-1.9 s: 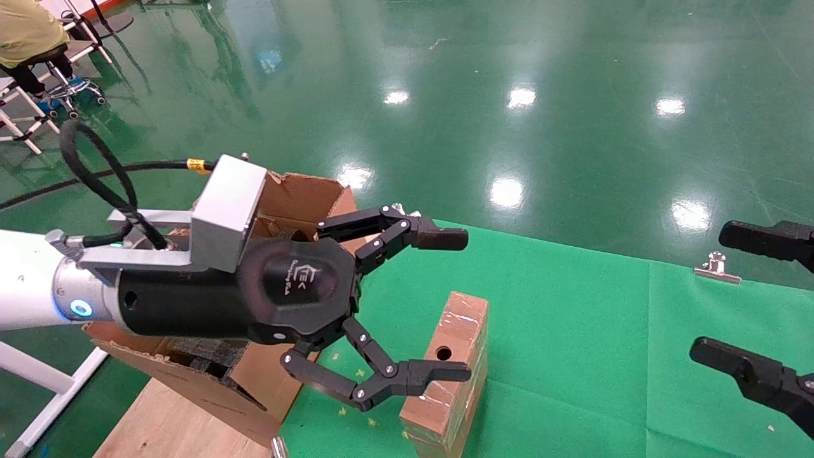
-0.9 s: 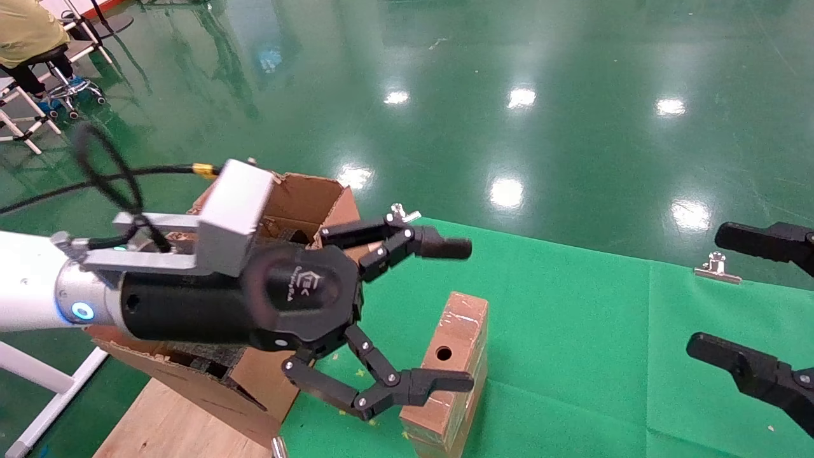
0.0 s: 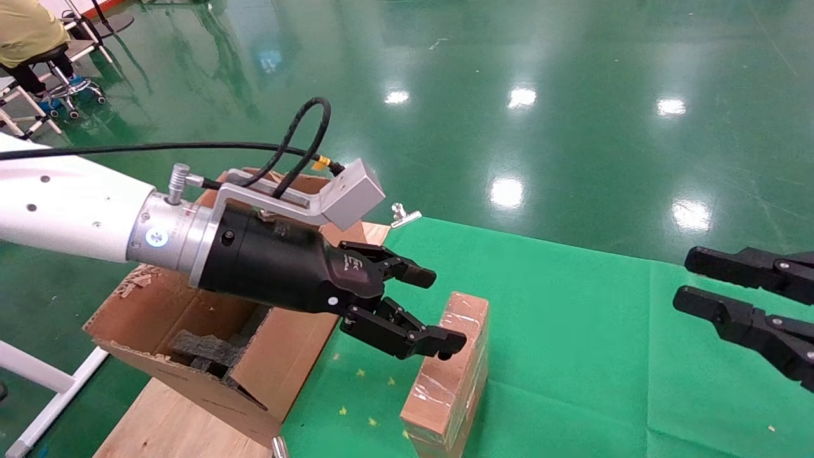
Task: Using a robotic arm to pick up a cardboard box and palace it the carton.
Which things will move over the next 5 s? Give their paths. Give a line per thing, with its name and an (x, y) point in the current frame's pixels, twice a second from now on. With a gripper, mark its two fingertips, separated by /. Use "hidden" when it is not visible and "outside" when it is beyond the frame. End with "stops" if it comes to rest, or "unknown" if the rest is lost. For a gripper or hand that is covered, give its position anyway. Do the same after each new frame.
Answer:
small taped cardboard box: (448, 378) (448, 378) (448, 378) (448, 378) (448, 378) (449, 381) (451, 386) (440, 356) (360, 211) (226, 152) (185, 206)
robot's left gripper: (461, 360)/(443, 298) (471, 379)/(447, 322) (484, 400)/(449, 346) (496, 415)/(457, 362) (493, 408)/(453, 358) (491, 406)/(456, 361) (486, 400)/(464, 372) (468, 346)/(459, 336) (373, 154)/(365, 149) (239, 120)/(230, 116) (197, 195)/(189, 191)

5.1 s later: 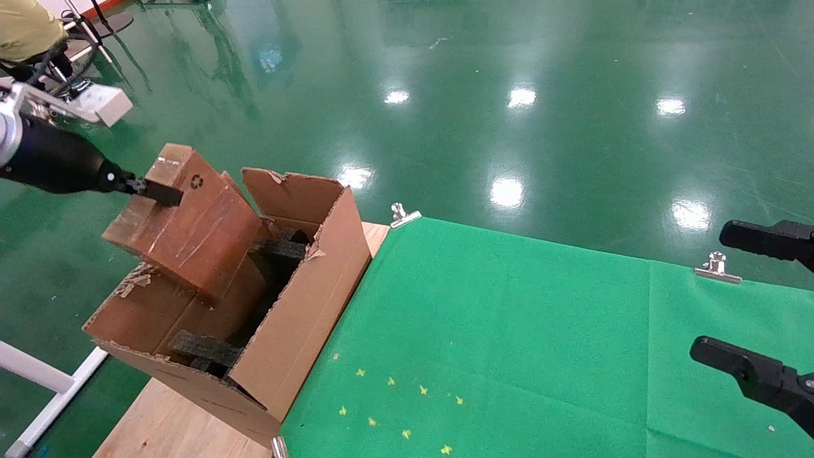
small taped cardboard box: (182, 223) (174, 240) (178, 248) (184, 268) (192, 280) (200, 289) (211, 296) (216, 299) (217, 300) (224, 302) (239, 316)
robot's left gripper: (195, 203)/(187, 200) (183, 224)/(176, 220) (179, 234)/(172, 230) (179, 256)/(172, 252) (188, 271)/(181, 267) (206, 281)/(200, 277) (223, 293)/(217, 290) (230, 299)/(224, 296) (230, 299)/(221, 295) (235, 290)/(214, 280) (253, 237)/(220, 224)

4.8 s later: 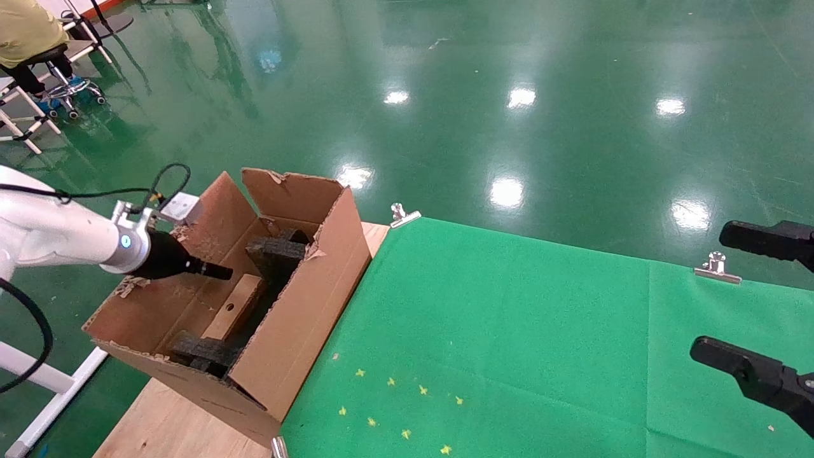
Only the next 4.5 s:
robot's left gripper: (242, 268)/(213, 255) (282, 177)/(246, 165) (352, 123)/(316, 113) (366, 131)/(330, 120) (410, 173)/(379, 152) (448, 225)/(424, 185) (469, 294)/(456, 224) (468, 390)/(470, 276) (466, 410)/(471, 287) (466, 410)/(471, 287)

